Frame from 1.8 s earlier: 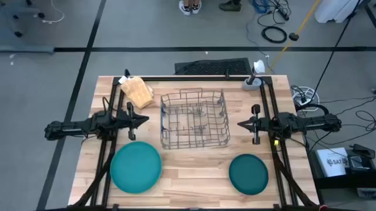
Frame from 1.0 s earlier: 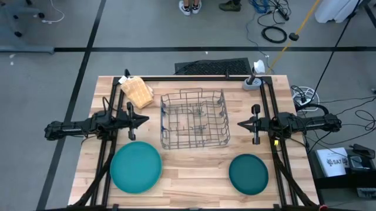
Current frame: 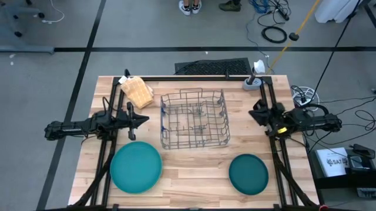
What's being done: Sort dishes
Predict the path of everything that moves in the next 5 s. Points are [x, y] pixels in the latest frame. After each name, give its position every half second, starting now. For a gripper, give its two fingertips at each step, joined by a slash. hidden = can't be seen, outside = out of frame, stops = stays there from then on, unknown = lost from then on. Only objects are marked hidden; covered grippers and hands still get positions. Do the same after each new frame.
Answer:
large teal plate: [136, 167] [136, 167] [136, 167] [136, 167] [136, 167] [136, 167] [136, 167] [136, 167] [144, 169] [144, 164] [143, 160]
robot's left gripper: [149, 118]/[149, 119] [149, 118]/[149, 119] [139, 107]/[140, 108] [138, 119]/[138, 121] [148, 124]/[148, 125] [149, 129]/[148, 136] [148, 141]/[147, 148] [147, 141]/[146, 148] [147, 144]/[147, 146] [146, 136]/[146, 138] [144, 133]/[143, 135]
robot's right gripper: [249, 112]/[249, 112] [266, 101]/[266, 101] [242, 112]/[242, 112] [198, 116]/[198, 115] [172, 127]/[172, 123] [178, 128]/[176, 121] stops

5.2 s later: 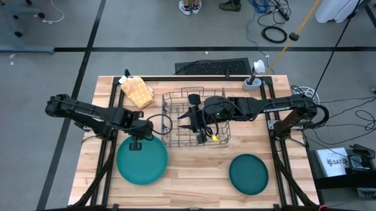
robot's left gripper: [144, 133]/[143, 135] [145, 133]/[145, 135] [146, 134]/[146, 136] [146, 135]/[146, 136] [145, 135]/[145, 137] [145, 135]/[145, 137] [147, 136]/[147, 138] [148, 136]/[148, 138] [149, 137]/[149, 139] [150, 137]/[150, 140] [152, 140]/[151, 142]
robot's right gripper: [179, 126]/[178, 119] [175, 133]/[173, 127] [159, 145]/[159, 140] [157, 142]/[157, 137] [166, 152]/[165, 147] [170, 160]/[170, 154] [169, 162]/[171, 157] [168, 155]/[170, 151] [168, 155]/[169, 155] [168, 158]/[168, 158] [168, 165]/[169, 162]

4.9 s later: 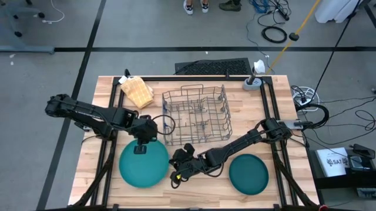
large teal plate: [144, 162] [144, 162] [144, 162] [144, 162] [144, 162] [144, 162] [145, 163] [148, 165] [151, 166] stops
robot's right gripper: [169, 162]/[169, 161] [164, 178]/[163, 169] [166, 177]/[164, 171] [167, 175]/[164, 169] [166, 174]/[165, 173] [164, 174]/[163, 172] [168, 181]/[168, 179] [173, 181]/[173, 180] stops

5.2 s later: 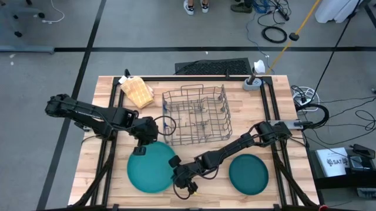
large teal plate: [152, 166] [159, 162] [154, 165] [152, 162] [151, 142] [172, 119] [167, 113] [147, 116] [135, 117] [146, 111] [179, 85]
robot's left gripper: [153, 141]/[153, 143] [153, 141]/[153, 143] [153, 141]/[153, 143] [154, 137]/[154, 139] [128, 121]/[127, 124] [123, 119]/[121, 122] stops
robot's right gripper: [173, 182]/[171, 179] [172, 183]/[172, 183] [167, 186]/[167, 186] [164, 185]/[164, 185] [158, 170]/[158, 170] [167, 142]/[167, 142] [160, 135]/[160, 135] [139, 140]/[139, 140] [129, 139]/[129, 139] [141, 136]/[141, 136] [173, 112]/[173, 112]

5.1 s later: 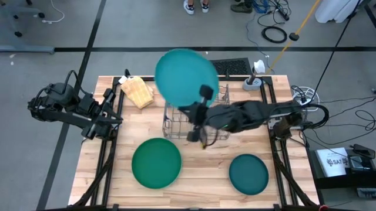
large teal plate: [187, 79] [229, 74] [204, 89] [191, 95] [181, 99] [172, 103] [170, 104] [169, 105] [173, 103] stops
robot's left gripper: [125, 120]/[123, 122] [125, 119]/[124, 121] [134, 116]/[133, 119] [142, 113]/[141, 116] [145, 109]/[145, 111] [156, 99]/[157, 110] [163, 96]/[161, 108] [167, 98]/[161, 107] [166, 95]/[161, 103] [155, 84]/[154, 96] [148, 89]/[147, 101]
robot's right gripper: [178, 107]/[178, 107] [224, 97]/[224, 97] [209, 111]/[209, 111] [188, 120]/[188, 120] [181, 115]/[181, 115] [178, 117]/[178, 117] [176, 119]/[176, 119] [174, 120]/[174, 120] [175, 118]/[175, 118] [178, 113]/[178, 113] [176, 115]/[176, 115]

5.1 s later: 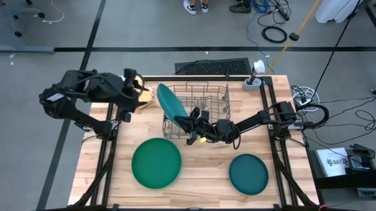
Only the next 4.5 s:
large teal plate: [173, 106] [176, 107] [174, 108] [171, 109] [170, 108] [173, 98] [177, 81] [174, 89] [166, 95] [167, 97]
robot's left gripper: [149, 91]/[148, 103] [161, 102]/[156, 112] [163, 107]/[158, 116] [161, 113]/[158, 117] [158, 116]/[157, 117] [168, 101]/[169, 103] [180, 88]/[181, 89] [168, 94]/[168, 94] [164, 97]/[165, 97] [167, 99]/[168, 99]
robot's right gripper: [175, 116]/[175, 116] [176, 119]/[176, 119] [174, 122]/[174, 122] [173, 127]/[173, 126] [176, 128]/[176, 126] [193, 129]/[197, 121] [200, 140]/[203, 133] [205, 140]/[209, 134] [202, 128]/[205, 122] [198, 121]/[202, 115]

